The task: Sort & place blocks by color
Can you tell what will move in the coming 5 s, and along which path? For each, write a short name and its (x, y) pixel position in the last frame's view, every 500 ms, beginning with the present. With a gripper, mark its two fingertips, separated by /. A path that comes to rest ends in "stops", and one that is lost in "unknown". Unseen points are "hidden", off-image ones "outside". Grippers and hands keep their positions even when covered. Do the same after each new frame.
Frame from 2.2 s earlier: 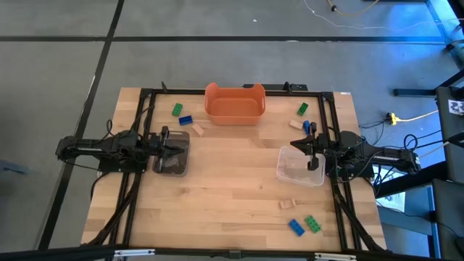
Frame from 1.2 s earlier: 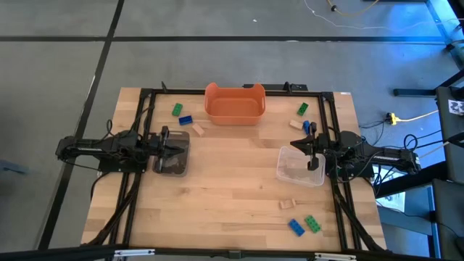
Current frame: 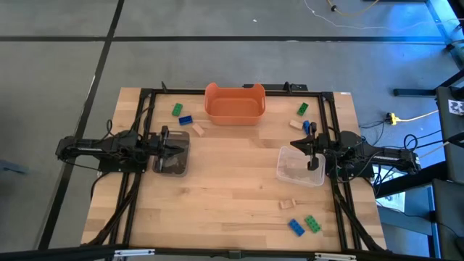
blue toy brick: (307, 128) (307, 128) (307, 128) (307, 128) (307, 128) (307, 128) (307, 128) hidden (298, 107) (295, 107) (290, 108)
robot's right gripper: (290, 144)/(290, 143) (290, 144)/(290, 143) (299, 139)/(299, 138) (325, 111)/(324, 110) (285, 111)/(293, 107) (302, 125)/(313, 123) (302, 128)/(313, 127) (306, 131)/(310, 130) (295, 112)/(298, 111) (291, 111)/(293, 110) (286, 112)/(287, 111)

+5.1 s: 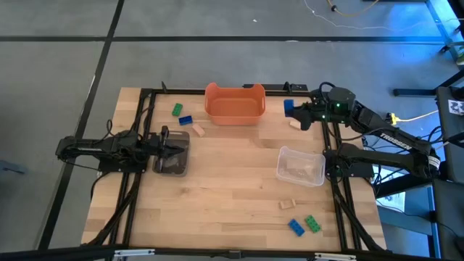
blue toy brick: (289, 108) (283, 124) (302, 154) (298, 160) (294, 166) (291, 170) stops
robot's right gripper: (285, 112)/(286, 110) (281, 131)/(281, 129) (303, 163)/(305, 159) (296, 171)/(299, 169) (292, 171)/(301, 166) (284, 155)/(290, 146) (284, 140)/(291, 128) (284, 140)/(291, 128) (284, 141)/(290, 129) (283, 143)/(289, 133) (282, 143)/(288, 133)

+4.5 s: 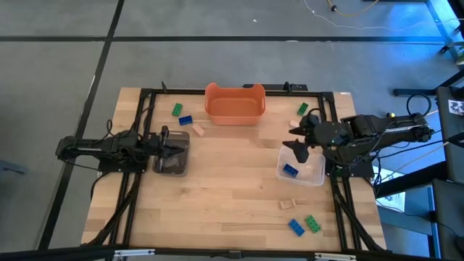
robot's left gripper: (185, 151)/(185, 151) (184, 149)/(184, 149) (175, 132)/(175, 133) (175, 114)/(178, 123) (175, 113)/(178, 123) (177, 113)/(184, 120) (180, 117)/(186, 123) (184, 118)/(187, 125) stops
robot's right gripper: (283, 143)/(289, 133) (282, 143)/(288, 133) (281, 143)/(288, 132) (281, 141)/(287, 131) (280, 142)/(287, 132) (279, 141)/(285, 131) (279, 142)/(285, 132) (275, 144)/(282, 134) stops

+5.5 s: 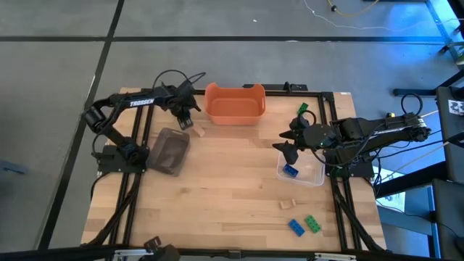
blue toy brick: hidden (188, 104) (194, 117) (207, 132) (221, 146) (228, 155) (244, 153) (268, 146) hidden hidden hidden
robot's left gripper: (184, 114)/(186, 118) (189, 103)/(192, 107) (198, 117)/(199, 122) (227, 149)/(226, 155) (232, 154)/(231, 161) (231, 155)/(230, 161) (224, 142)/(223, 151) (202, 125)/(202, 134) (193, 118)/(193, 127) stops
robot's right gripper: (273, 146)/(279, 136) (273, 140)/(280, 131) (262, 140)/(267, 128) (233, 155)/(236, 140) (228, 163)/(230, 149) (228, 160)/(229, 153) (242, 158)/(243, 151) (273, 147)/(275, 142) (273, 143)/(275, 138) (295, 161)/(298, 156) (304, 168)/(307, 163)

